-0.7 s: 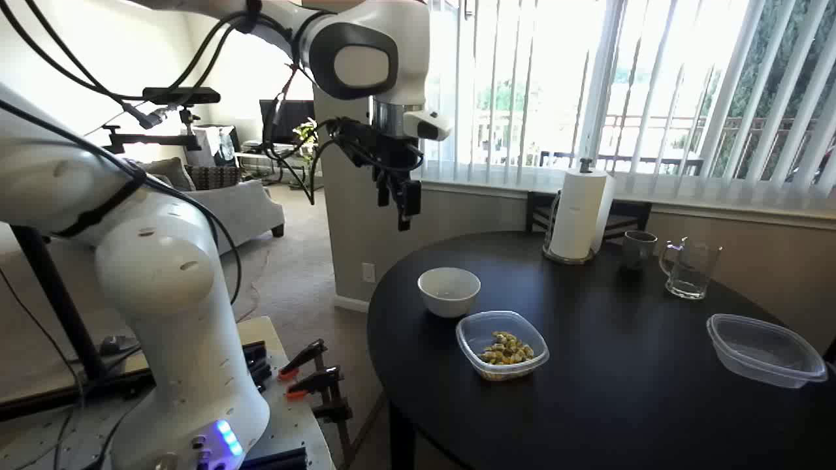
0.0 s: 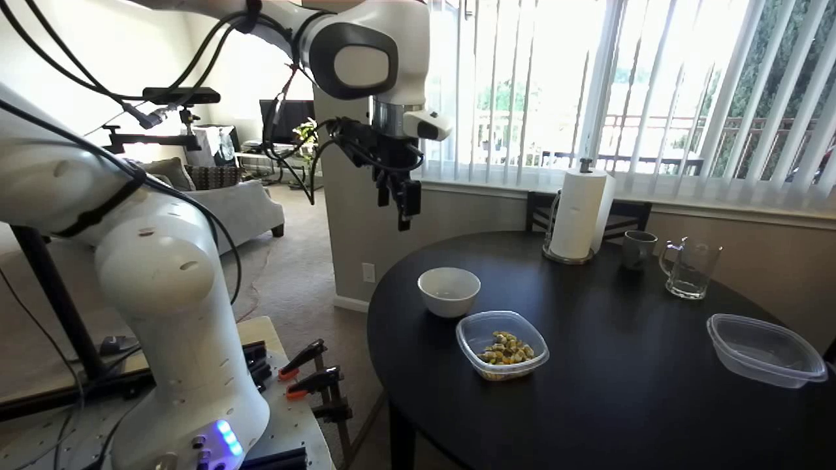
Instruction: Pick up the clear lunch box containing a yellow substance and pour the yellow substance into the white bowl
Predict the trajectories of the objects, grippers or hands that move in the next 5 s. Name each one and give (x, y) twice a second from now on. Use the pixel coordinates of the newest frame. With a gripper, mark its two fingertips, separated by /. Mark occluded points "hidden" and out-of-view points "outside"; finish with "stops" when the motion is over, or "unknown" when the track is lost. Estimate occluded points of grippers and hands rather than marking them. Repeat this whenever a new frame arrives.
clear plastic lunch box: (502, 345) (502, 345) (502, 345) (502, 345) (502, 345) (501, 345) (499, 346) (497, 347) (485, 316) (470, 278) (445, 256)
yellow food pieces: (506, 351) (506, 351) (506, 351) (506, 351) (506, 351) (503, 350) (498, 348) (492, 346) (482, 321) (470, 289) (444, 268)
black robot gripper: (404, 230)/(383, 205) (451, 259)/(432, 233) (492, 290)/(477, 262) (492, 316)/(479, 291) (487, 326)/(477, 303) (487, 328)/(479, 309) (487, 326)/(482, 314) (486, 324)/(484, 319) (476, 289)/(475, 285) (463, 246)/(463, 242) (437, 223)/(436, 221)

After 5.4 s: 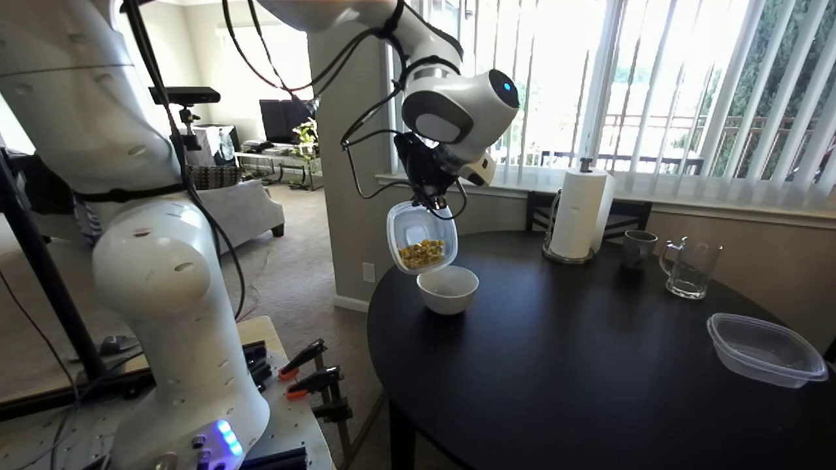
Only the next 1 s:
clear plastic lunch box: (422, 238) (403, 217) (406, 208)
yellow food pieces: (422, 253) (403, 234) (408, 232)
black robot gripper: (415, 206)/(414, 202) (403, 184)/(402, 181) (411, 179)/(411, 175)

